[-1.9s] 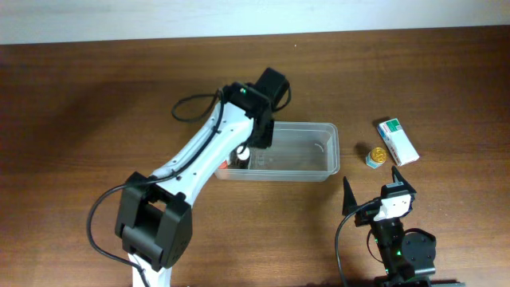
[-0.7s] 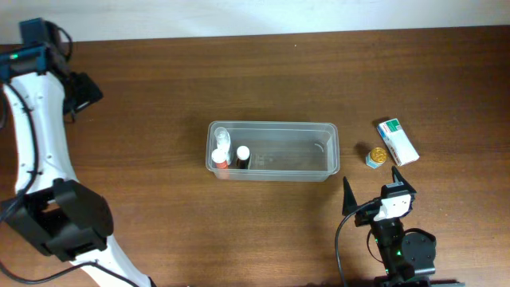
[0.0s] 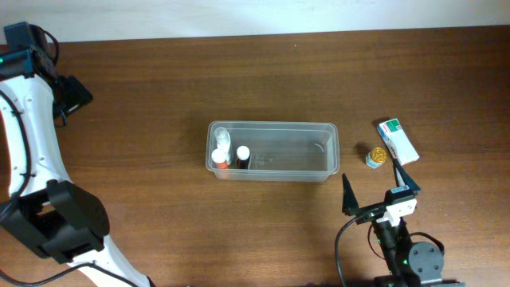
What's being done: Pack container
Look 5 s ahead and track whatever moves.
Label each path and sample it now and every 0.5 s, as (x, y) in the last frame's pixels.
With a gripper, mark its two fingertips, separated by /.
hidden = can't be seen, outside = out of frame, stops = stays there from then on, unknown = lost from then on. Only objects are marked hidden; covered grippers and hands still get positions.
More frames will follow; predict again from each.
robot's right gripper: (345, 174)/(388, 162) (359, 145)/(405, 136) (403, 111)/(452, 104) (406, 105)/(450, 99) (388, 126)/(423, 119) (387, 131)/(421, 121) (386, 140)/(418, 130) (382, 145)/(415, 135) (384, 151)/(415, 142) (384, 145)/(414, 136) (381, 143)/(403, 136)

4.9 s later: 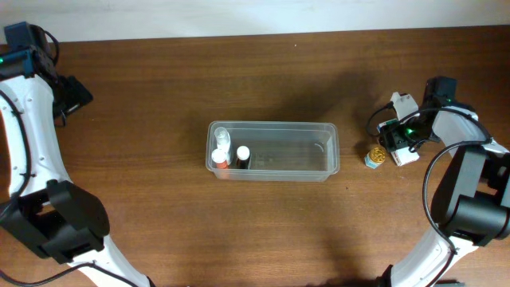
white and green medicine box: (398, 142) (398, 142) (398, 142) (398, 141) (393, 134) (351, 120) (306, 112) (294, 140) (292, 145) (289, 143) (282, 144)
robot's right gripper: (380, 142)/(404, 135) (381, 146)/(401, 140) (385, 150)/(403, 145) (388, 148)/(401, 144) (399, 131)/(407, 129) (377, 89)/(384, 85) (303, 123)/(306, 115) (294, 148)/(295, 141) (292, 155)/(293, 148) (287, 150)/(287, 142) (281, 152)/(282, 145)

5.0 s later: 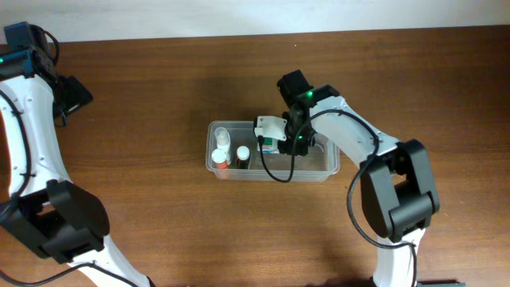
white and green medicine box: (282, 144) (276, 151) stops
robot's right gripper: (281, 152)/(282, 145) (277, 160)/(277, 141) (277, 160)/(277, 140) (274, 158)/(277, 137) (271, 146)/(279, 127) (279, 142)/(279, 142) (276, 145)/(276, 145) (275, 148)/(275, 148) stops

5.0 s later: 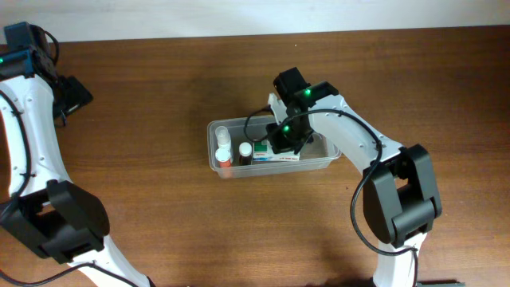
robot's right gripper: (275, 152)/(275, 152) (280, 160)/(280, 160) (279, 161)/(279, 161) (278, 160)/(278, 160) (277, 159)/(277, 159) (278, 156)/(279, 156) (279, 153)/(279, 153) (274, 152)/(274, 151) (270, 148)/(270, 148) (279, 153)/(279, 153) (266, 143)/(266, 143)

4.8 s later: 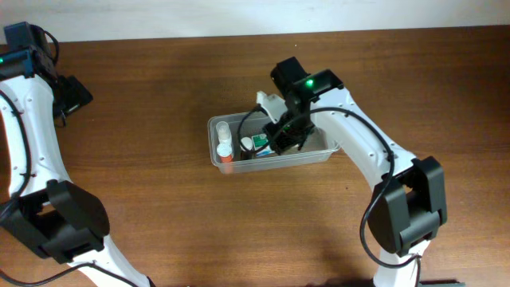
white and green medicine box: (275, 142) (275, 143) (276, 143) (279, 148) stops
robot's right gripper: (270, 148)/(270, 148) (268, 149)/(268, 148) (263, 158)/(264, 158) (261, 162)/(261, 162) (264, 166)/(265, 166) (278, 149)/(278, 148) (279, 156)/(279, 156) (279, 155)/(279, 155) (278, 163)/(278, 162) (277, 164)/(277, 164) (274, 159)/(274, 156)

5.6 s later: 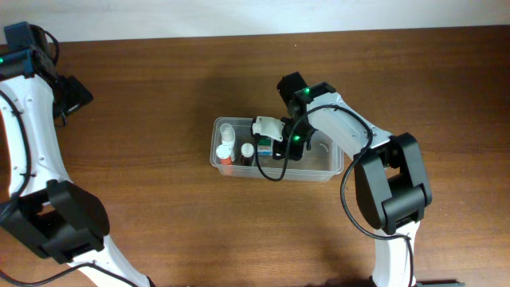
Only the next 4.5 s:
robot's right gripper: (276, 158)/(276, 157) (280, 154)/(280, 154) (318, 121)/(329, 116) (378, 112)/(410, 119) (383, 130)/(417, 139) (360, 135)/(394, 139) (360, 137)/(394, 141) (372, 130)/(410, 135) (366, 148)/(400, 153) (360, 148)/(390, 150)

